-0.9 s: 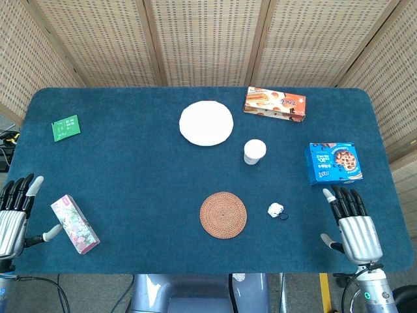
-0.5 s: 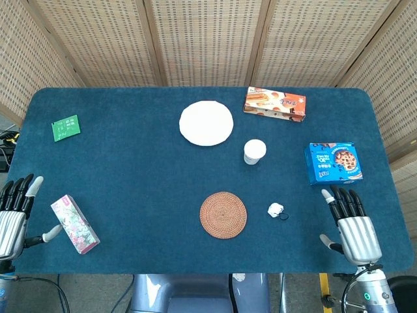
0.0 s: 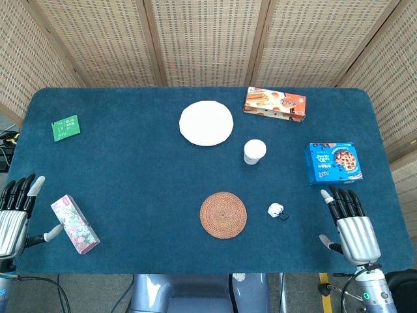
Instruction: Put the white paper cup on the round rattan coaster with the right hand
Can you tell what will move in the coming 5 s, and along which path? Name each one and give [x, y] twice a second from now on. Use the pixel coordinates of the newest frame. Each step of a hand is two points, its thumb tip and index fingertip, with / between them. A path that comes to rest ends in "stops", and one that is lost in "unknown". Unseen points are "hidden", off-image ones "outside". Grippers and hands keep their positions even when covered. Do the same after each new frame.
white paper cup: [255, 152] [255, 152] [255, 152] [255, 152] [255, 152] [254, 152] [255, 160] [248, 165] [243, 191] [233, 210] [227, 215]
left robot hand: [62, 226]/[44, 177] [60, 226]/[42, 177] [58, 223]/[39, 175] [56, 218]/[35, 172] [57, 217]/[36, 171] [59, 214]/[38, 171] [60, 214]/[40, 171] [62, 217]/[43, 172] [64, 220]/[47, 174] stops
right robot hand: [321, 236]/[322, 191] [317, 234]/[318, 188] [293, 209]/[288, 167] [259, 180]/[249, 143] [255, 169]/[246, 134] [259, 168]/[251, 135] [259, 170]/[252, 147] [254, 176]/[246, 152] [250, 202]/[238, 176] [241, 220]/[229, 195] [235, 226]/[222, 200]

